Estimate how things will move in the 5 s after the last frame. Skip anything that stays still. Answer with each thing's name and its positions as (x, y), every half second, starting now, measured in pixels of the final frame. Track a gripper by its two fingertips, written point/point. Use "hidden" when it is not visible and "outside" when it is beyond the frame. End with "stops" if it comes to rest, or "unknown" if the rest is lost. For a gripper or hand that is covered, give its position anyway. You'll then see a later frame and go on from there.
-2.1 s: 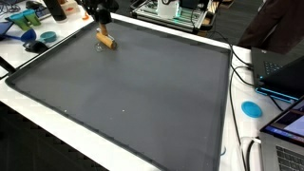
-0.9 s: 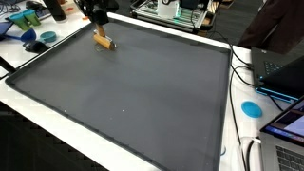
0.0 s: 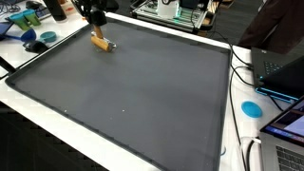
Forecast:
wooden hand roller: (101, 40) (99, 42) (93, 45) (89, 47) (85, 49) (85, 41) (89, 31) (98, 30) (104, 34) (106, 38) (106, 40)
gripper: (90, 23)/(99, 19) (88, 24)/(97, 21) (85, 27)/(94, 24) (76, 32)/(86, 30) (76, 31)/(87, 29) (70, 17)/(83, 16) (78, 3)/(90, 2) (91, 3)/(101, 0) (100, 9)/(109, 6) (105, 21)/(114, 16) (104, 25)/(113, 20)

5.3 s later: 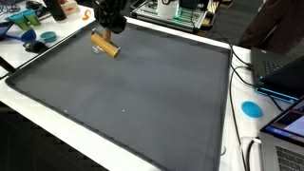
wooden hand roller: (105, 42) (100, 42) (96, 41) (92, 40) (87, 37) (83, 35) (81, 32) (78, 28) (80, 25) (83, 22) (88, 21)
gripper: (103, 26)/(111, 21) (95, 25)/(104, 20) (90, 25)/(99, 20) (84, 22)/(94, 17) (74, 17)/(85, 12) (67, 14)/(78, 9) (62, 10)/(73, 6) (59, 6)/(69, 2) (61, 2)/outside (65, 0)/outside outside

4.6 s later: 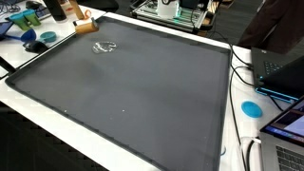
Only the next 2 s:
wooden hand roller: (84, 22) (88, 21) (94, 20) (98, 18) (100, 13)
gripper: (66, 0)/outside outside outside outside outside

